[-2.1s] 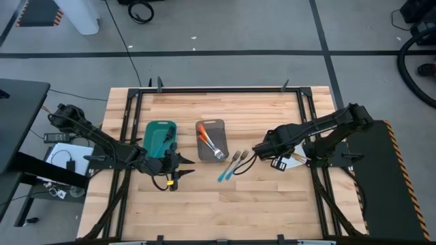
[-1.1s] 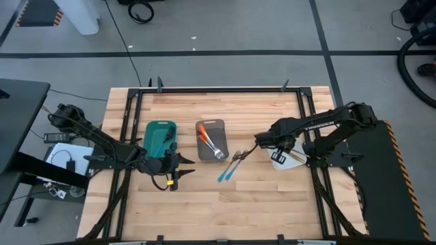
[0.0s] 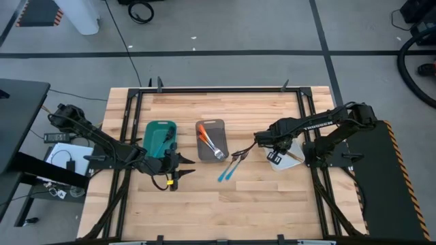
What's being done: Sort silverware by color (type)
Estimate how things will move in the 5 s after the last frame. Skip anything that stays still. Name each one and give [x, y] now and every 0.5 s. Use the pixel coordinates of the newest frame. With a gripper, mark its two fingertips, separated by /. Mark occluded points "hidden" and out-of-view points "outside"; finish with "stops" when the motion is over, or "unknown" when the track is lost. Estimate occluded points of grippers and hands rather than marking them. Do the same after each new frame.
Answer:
robot's right gripper: [282, 150]/[283, 149] [280, 150]/[281, 149] [280, 150]/[281, 149] [281, 152]/[283, 149] [283, 153]/[286, 148] [282, 154]/[287, 148] [279, 149]/[284, 143] [278, 150]/[283, 143] [268, 153]/[272, 146] [260, 155]/[264, 148] [249, 159]/[252, 152]

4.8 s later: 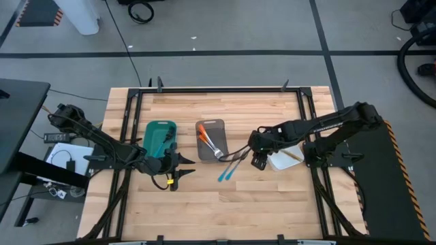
blue-handled fork: [237, 165] [237, 165] [237, 165] [237, 165] [237, 165] [237, 165] [239, 165] [241, 165] [235, 172] [230, 175] [226, 178]
robot's left gripper: [195, 163]/[196, 170] [195, 163]/[196, 170] [196, 163]/[196, 170] [196, 163]/[196, 170] [196, 163]/[196, 170] [196, 163]/[196, 170] [196, 163]/[196, 170] [195, 165]/[196, 171] [196, 170]/[197, 176] [210, 176]/[210, 183] [216, 176]/[215, 183]
robot's right gripper: [253, 156]/[257, 149] [244, 166]/[246, 159] [238, 172]/[237, 165] [237, 172]/[236, 166] [238, 168]/[236, 163] [242, 168]/[240, 163] [243, 166]/[242, 165] [244, 166]/[244, 166] [238, 173]/[238, 172] [232, 177]/[232, 177] [226, 179]/[226, 179]

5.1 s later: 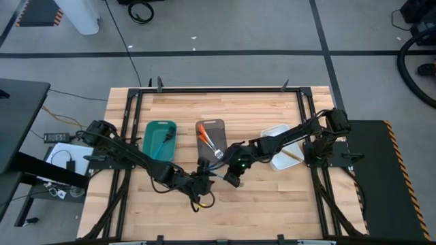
blue-handled fork: [225, 178] [221, 179] [220, 179] [220, 178] [217, 177] [207, 177] [198, 174] [187, 162] [178, 146] [171, 142] [164, 142]
robot's left gripper: [216, 175]/[215, 181] [216, 173]/[214, 179] [216, 174]/[214, 178] [215, 175]/[215, 176] [213, 175]/[213, 175] [204, 179]/[204, 179] [194, 172]/[194, 173] [183, 162]/[184, 162] [176, 147]/[176, 147] [169, 142]/[169, 142] [163, 142]/[163, 143]
robot's right gripper: [225, 180]/[225, 179] [219, 180]/[219, 179] [218, 179]/[218, 179] [218, 181]/[218, 180] [217, 181]/[218, 179] [215, 178]/[216, 172] [215, 177]/[216, 170] [213, 177]/[213, 169] stops

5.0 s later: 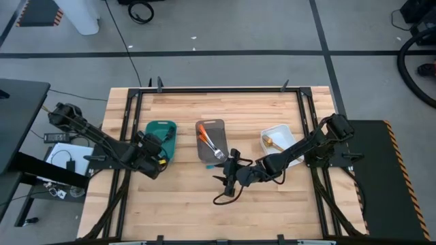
robot's left gripper: [163, 142]/[163, 143] [159, 143]/[159, 143] [158, 144]/[159, 144] [159, 143]/[160, 144] [158, 142]/[162, 145] [164, 141]/[168, 146] [172, 144]/[176, 149] [184, 152]/[186, 158] [191, 170]/[191, 177] [193, 173]/[192, 180] [194, 173]/[194, 180]
robot's right gripper: [213, 176]/[215, 166] [213, 176]/[215, 166] [213, 176]/[215, 167] [213, 177]/[215, 167] [213, 177]/[215, 167] [214, 177]/[216, 168] [217, 176]/[219, 167] [224, 175]/[225, 166] [225, 178]/[224, 169] [224, 179]/[224, 171] [224, 173]/[224, 165]

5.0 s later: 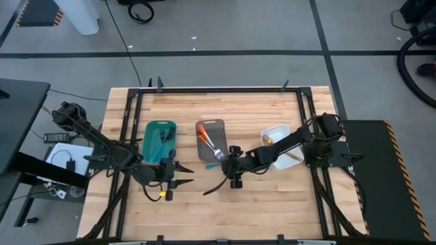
blue-handled fork: [224, 163] [224, 163] [224, 163] [224, 163] [225, 164] [225, 165] [225, 166] [225, 167] [221, 171] [215, 171] [211, 171]
robot's left gripper: [194, 173]/[194, 180] [196, 171]/[195, 179] [196, 177]/[194, 185] [195, 179]/[194, 187] [196, 177]/[194, 185] [196, 170]/[196, 177] [196, 171]/[197, 178] [197, 167]/[197, 176] [197, 167]/[196, 177] [199, 164]/[198, 172] [205, 163]/[204, 170]
robot's right gripper: [224, 173]/[224, 165] [224, 165]/[225, 158] [223, 163]/[224, 156] [224, 164]/[225, 157] [224, 165]/[224, 159] [229, 167]/[229, 160] [229, 167]/[230, 165] [229, 169]/[229, 169] [226, 172]/[226, 171] [218, 172]/[218, 172] [213, 171]/[213, 171]

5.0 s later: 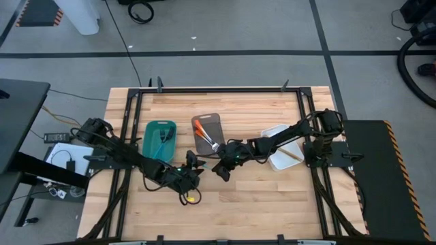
blue-handled fork: [211, 171] [208, 171] [207, 171] [207, 172] [205, 173] [200, 174] [191, 170] [181, 161] [174, 149] [170, 144] [162, 144]
robot's left gripper: [205, 163]/[204, 170] [208, 162]/[206, 168] [209, 164]/[208, 167] [209, 166]/[209, 166] [208, 169]/[208, 169] [200, 173]/[200, 173] [191, 171]/[191, 171] [184, 163]/[184, 163] [176, 148]/[176, 148] [169, 143]/[169, 143] [162, 141]/[162, 141]
robot's right gripper: [213, 171]/[213, 171] [209, 169]/[209, 169] [208, 171]/[208, 171] [208, 172]/[208, 171] [207, 173]/[208, 169] [208, 174]/[209, 168] [208, 173]/[209, 167] [209, 178]/[209, 171] [210, 181]/[210, 172] stops

